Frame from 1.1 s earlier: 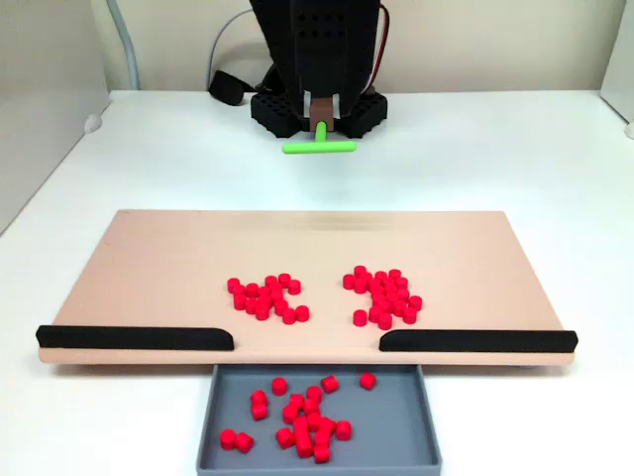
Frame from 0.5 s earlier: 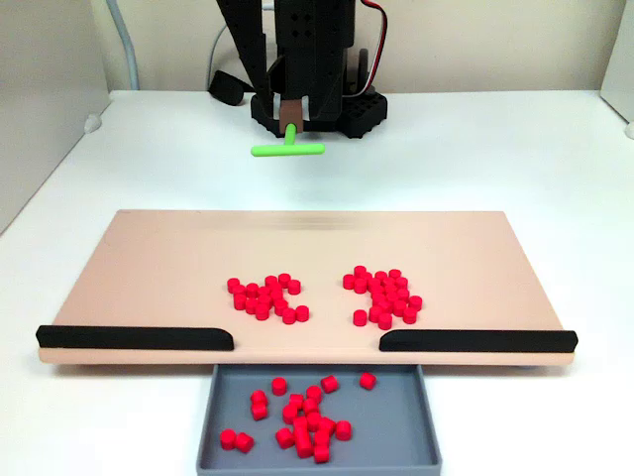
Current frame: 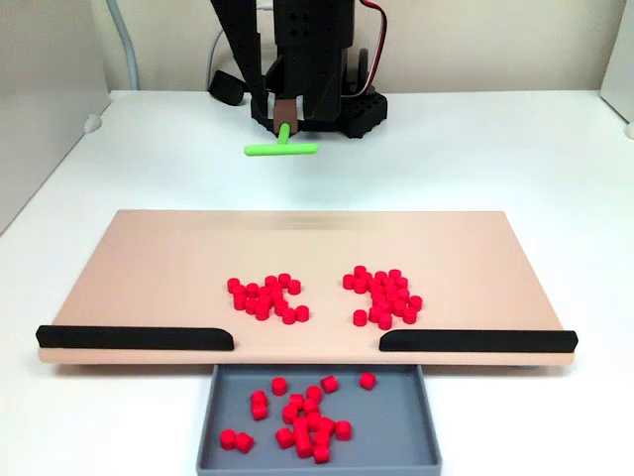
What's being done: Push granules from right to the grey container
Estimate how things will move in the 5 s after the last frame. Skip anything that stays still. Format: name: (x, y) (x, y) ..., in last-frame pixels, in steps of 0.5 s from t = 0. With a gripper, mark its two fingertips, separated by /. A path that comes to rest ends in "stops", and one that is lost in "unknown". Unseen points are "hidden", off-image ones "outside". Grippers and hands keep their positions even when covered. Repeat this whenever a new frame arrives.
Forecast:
green T-shaped pusher with brown handle: (283, 130) (283, 130) (274, 132) (266, 135) (257, 137) (158, 180) (146, 257) (144, 279) (156, 282) (169, 284) (180, 292)
gripper: (270, 109)/(282, 110) (270, 109)/(282, 110) (270, 109)/(282, 110) (263, 106)/(274, 106) (219, 117)/(229, 116) (112, 171)/(121, 166) (91, 250)/(99, 244) (90, 272)/(98, 265) (102, 277)/(109, 270) (119, 282)/(126, 275) (130, 288)/(137, 280)

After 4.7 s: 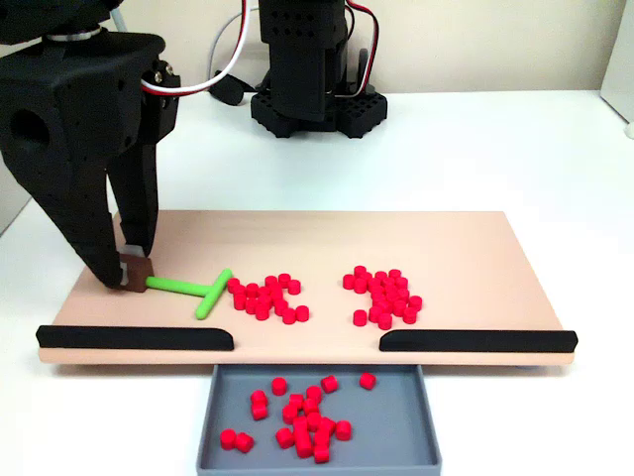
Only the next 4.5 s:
green T-shaped pusher with brown handle: (174, 286) (183, 296) (198, 300) (211, 306) (223, 317) (254, 331) (263, 253) (281, 205) (299, 157) (310, 128)
pile of red granules: (267, 297) (270, 297) (278, 299) (285, 301) (292, 305) stops
gripper: (121, 283)/(128, 275) (127, 295)/(135, 286) (139, 298)/(146, 291) (155, 298)/(164, 290) (167, 299)/(178, 292) (205, 304)/(218, 298) (244, 226)/(259, 226) (304, 108)/(318, 109) (296, 105)/(310, 106) (296, 105)/(308, 105)

